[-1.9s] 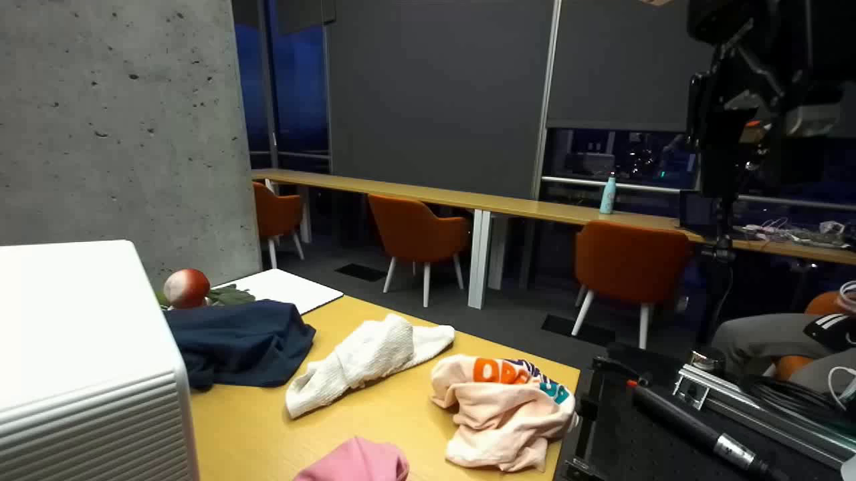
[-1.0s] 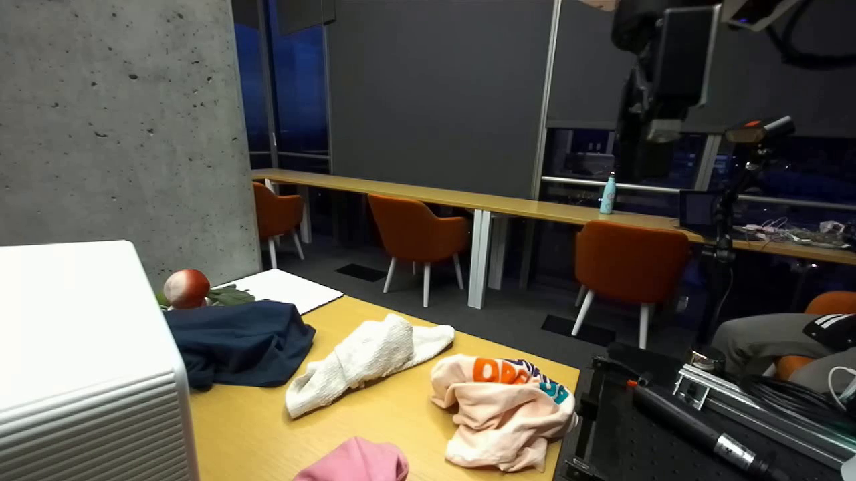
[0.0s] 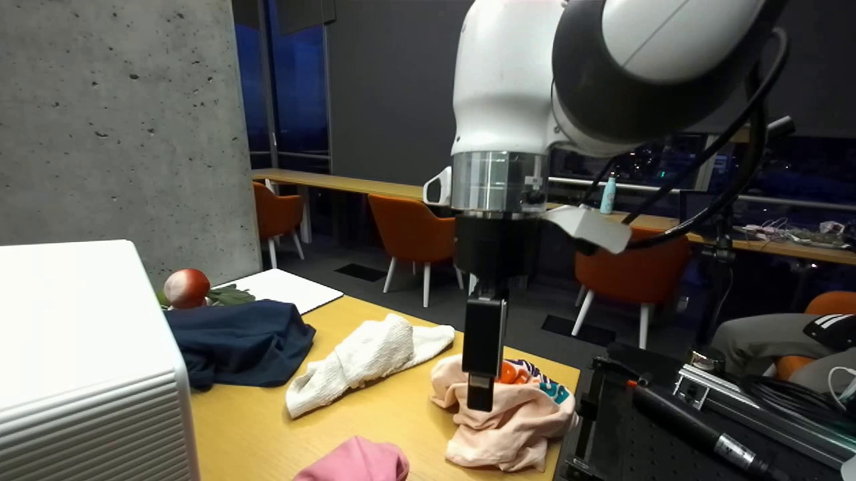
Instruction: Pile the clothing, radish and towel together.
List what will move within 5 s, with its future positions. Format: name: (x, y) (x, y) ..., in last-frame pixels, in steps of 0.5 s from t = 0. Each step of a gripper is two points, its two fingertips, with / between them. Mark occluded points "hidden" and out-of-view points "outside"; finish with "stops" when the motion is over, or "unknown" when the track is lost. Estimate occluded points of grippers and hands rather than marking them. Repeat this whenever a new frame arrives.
pink shirt: (356, 468) (356, 468) (356, 468) (356, 468) (345, 472) (330, 455) (396, 400) (471, 374) (500, 379) (488, 392) (481, 399)
gripper: (489, 360)/(481, 405) (431, 406)/(419, 466) (388, 445)/outside (398, 477)/outside outside outside (432, 384)/(431, 389) (537, 316)/(536, 321) (541, 334)/(539, 338) (509, 363)/(506, 367) (507, 361)/(492, 379)

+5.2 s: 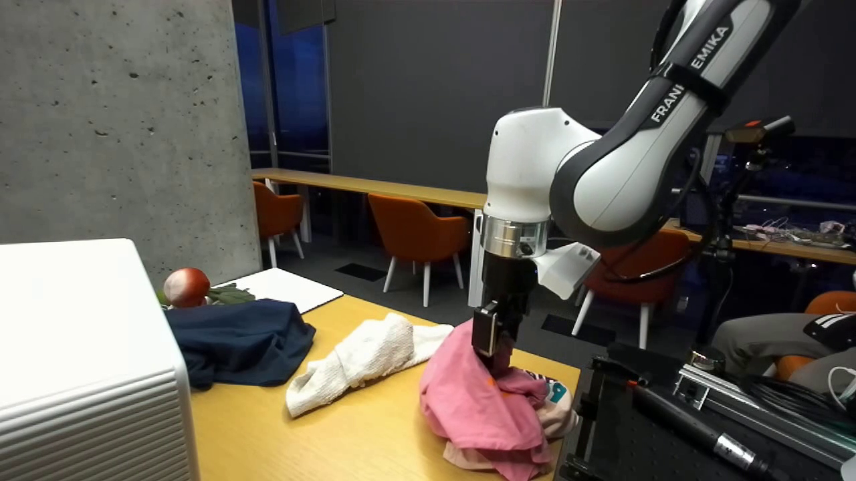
pink shirt: (480, 400) (480, 400) (480, 400) (483, 405) (488, 410) (459, 351) (429, 293) (399, 240) (366, 274) (345, 310) (341, 313)
peach printed shirt: (504, 416) (504, 416) (504, 416) (506, 420) (510, 422) (477, 369) (445, 317) (413, 269) (385, 295) (378, 328) (379, 330)
gripper: (507, 344)/(487, 367) (509, 304)/(483, 328) (508, 334)/(484, 363) (529, 396)/(510, 435) (534, 418)/(518, 452) (521, 422)/(515, 435) (473, 333)/(467, 337) (430, 257)/(423, 259) (397, 290)/(390, 292) (377, 323)/(366, 328) (381, 315)/(351, 327)

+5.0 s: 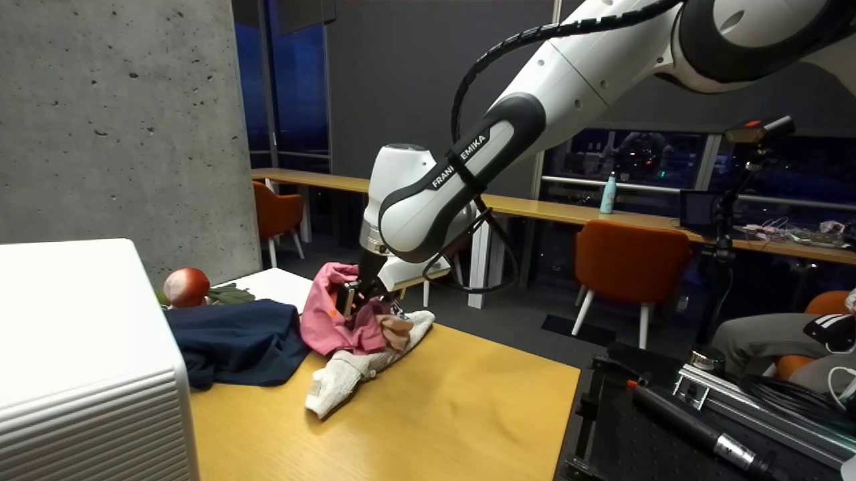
pink shirt: (341, 313) (341, 313) (342, 317) (340, 317) (336, 312) (331, 288) (326, 301) (321, 311) stops
peach printed shirt: (379, 330) (379, 333) (379, 337) (375, 334) (367, 322) (361, 297) (361, 309) (362, 319) stops
gripper: (381, 315)/(351, 327) (383, 320)/(348, 335) (387, 340)/(352, 356) (379, 345)/(353, 356) (360, 339)/(354, 341) (353, 301)/(353, 301) (355, 300)/(352, 301) (364, 292)/(340, 299) (391, 300)/(354, 313) (416, 306)/(381, 320) (401, 303)/(365, 316)

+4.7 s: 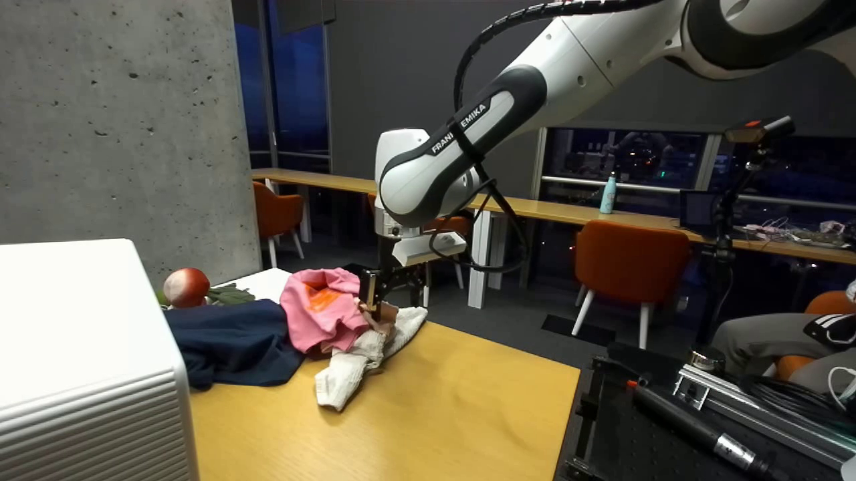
pink shirt: (322, 311) (322, 311) (322, 311) (322, 314) (322, 314) (322, 315) (320, 315) (319, 306) (320, 279) (314, 258) (285, 257)
peach printed shirt: (364, 321) (364, 321) (365, 323) (366, 333) (366, 335) (366, 338) (363, 338) (358, 325) (351, 288) (340, 259) (313, 258)
white towel: (364, 353) (364, 353) (364, 353) (364, 357) (364, 358) (364, 359) (363, 359) (362, 345) (362, 307) (355, 276) (329, 277)
gripper: (413, 305)/(378, 319) (397, 300)/(360, 313) (393, 312)/(357, 325) (393, 335)/(357, 350) (392, 338)/(356, 353) (390, 346)/(354, 361) (382, 355)/(356, 366) (366, 352)/(360, 355) (361, 288)/(361, 288) (354, 247)/(354, 247) (328, 246)/(328, 246)

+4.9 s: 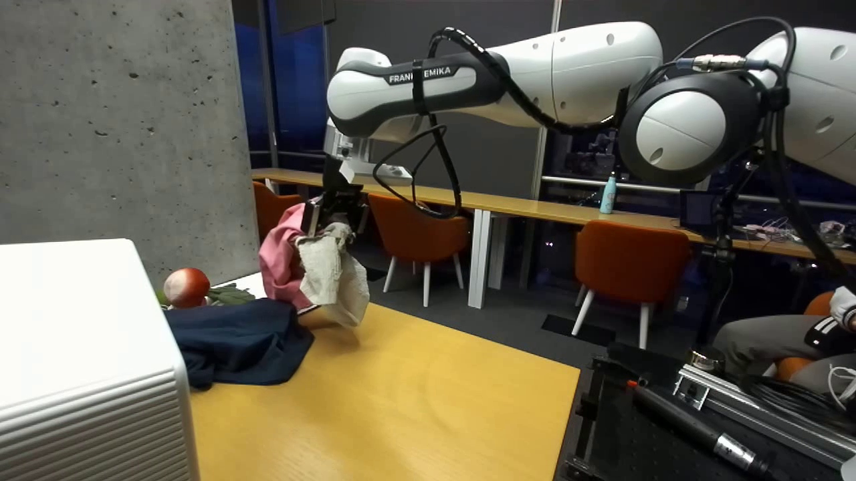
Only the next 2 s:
pink shirt: (289, 257) (273, 259) (266, 275) (261, 292) (255, 309)
peach printed shirt: (317, 257) (302, 263) (299, 283) (297, 305) (296, 326)
white towel: (332, 274) (322, 284) (317, 311) (313, 338) (309, 366)
gripper: (333, 246)/(333, 246) (319, 255)/(319, 255) (311, 287)/(311, 287) (315, 315)/(314, 316) (323, 316)/(305, 324)

